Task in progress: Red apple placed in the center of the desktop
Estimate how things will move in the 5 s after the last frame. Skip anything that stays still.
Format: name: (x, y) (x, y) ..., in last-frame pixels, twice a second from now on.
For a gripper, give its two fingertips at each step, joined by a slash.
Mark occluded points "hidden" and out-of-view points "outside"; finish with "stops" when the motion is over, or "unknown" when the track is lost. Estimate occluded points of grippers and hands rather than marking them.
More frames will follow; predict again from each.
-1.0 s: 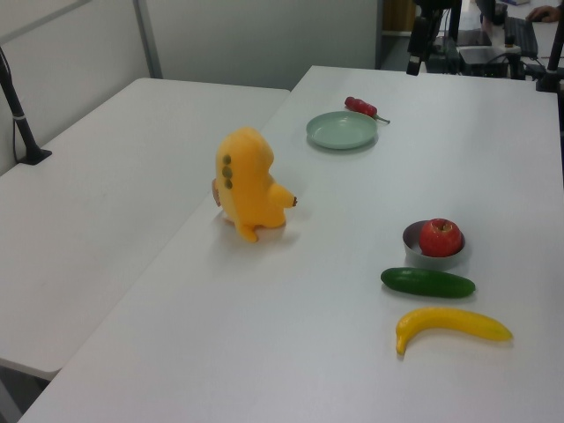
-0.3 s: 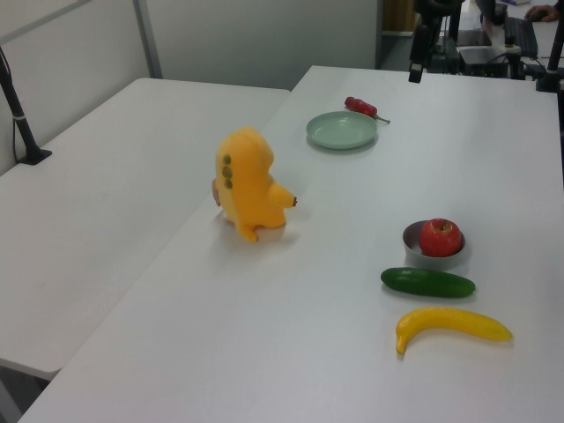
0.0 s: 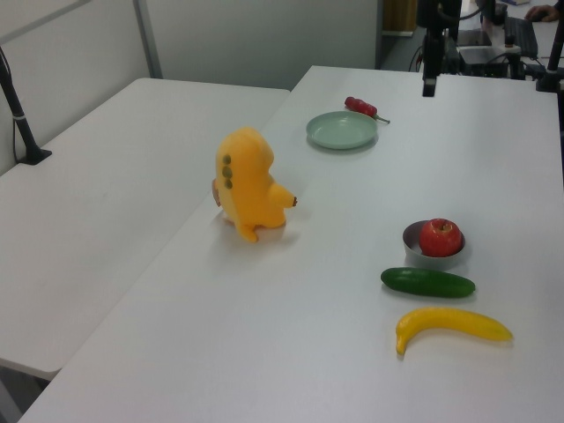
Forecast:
red apple: (440, 239) (440, 239) (440, 239) (440, 239) (440, 239) (439, 238) (438, 237) (440, 210) (440, 163) (439, 118) (429, 99)
gripper: (429, 82)/(429, 97) (442, 123)/(458, 140) (460, 163)/(481, 180) (453, 196)/(475, 217) (439, 212)/(461, 236) (434, 222)/(455, 246) (435, 224)/(452, 244) (439, 213)/(456, 233) (440, 137)/(453, 154) (441, 102)/(450, 115) (433, 89)/(438, 102)

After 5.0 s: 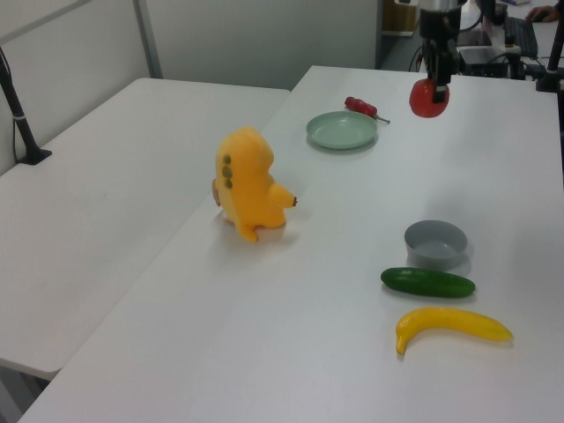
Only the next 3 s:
red apple: (429, 98) (415, 126) (410, 156) (410, 161) stops
gripper: (433, 89)/(439, 101) (418, 116)/(420, 130) (415, 146)/(417, 161) (415, 150)/(417, 167) (410, 134)/(409, 153) (415, 78)/(402, 94) (431, 61)/(416, 75)

